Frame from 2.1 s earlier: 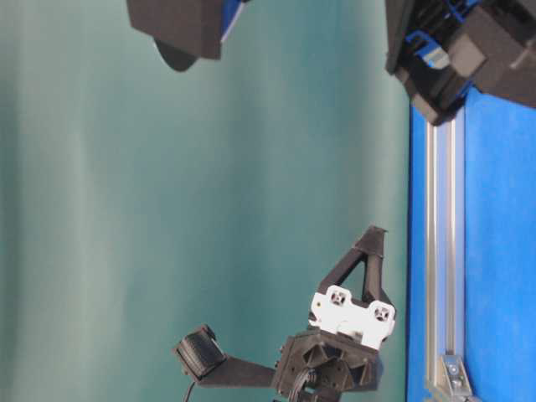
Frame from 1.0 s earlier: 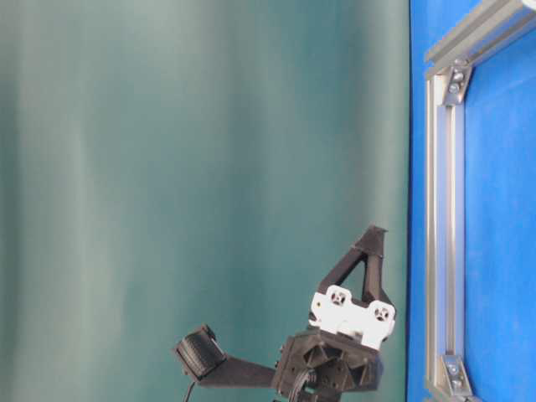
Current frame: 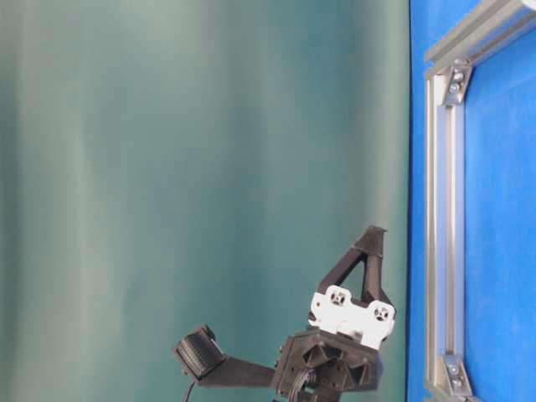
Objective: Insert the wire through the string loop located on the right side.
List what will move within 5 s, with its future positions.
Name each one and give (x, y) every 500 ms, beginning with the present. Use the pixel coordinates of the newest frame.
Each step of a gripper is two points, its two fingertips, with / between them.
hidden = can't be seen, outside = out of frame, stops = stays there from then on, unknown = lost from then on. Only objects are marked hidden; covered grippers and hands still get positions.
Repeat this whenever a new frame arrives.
left gripper: (381, 229)/(378, 229) (381, 229)/(378, 229) (381, 229)/(378, 229) (381, 229)/(378, 229) (381, 229)/(378, 229) (381, 229)/(378, 229) (381, 229)/(378, 229) (390, 228)/(387, 227) (431, 224)/(427, 222) (473, 220)/(467, 217) (483, 176)/(477, 173)

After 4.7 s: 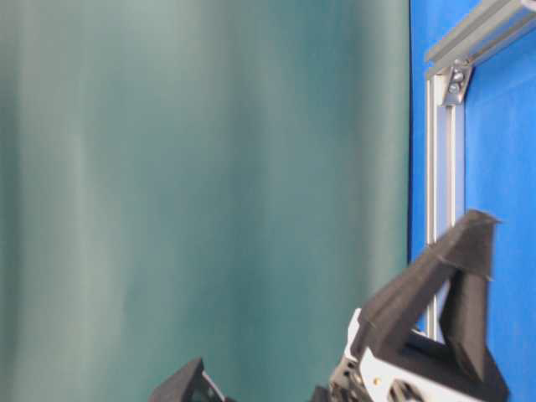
left gripper: (489, 218)/(483, 215) (479, 148)/(474, 146) (470, 79)/(464, 77) (468, 35)/(460, 35) (479, 33)/(465, 39) (521, 25)/(483, 54) outside outside outside outside outside

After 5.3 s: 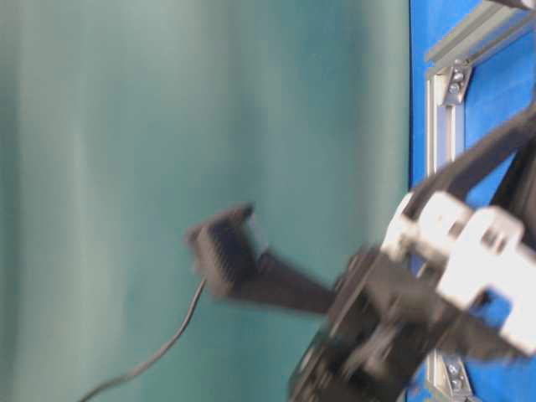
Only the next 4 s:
black wire: (534, 75) (523, 208) (529, 328) hidden hidden hidden hidden hidden hidden

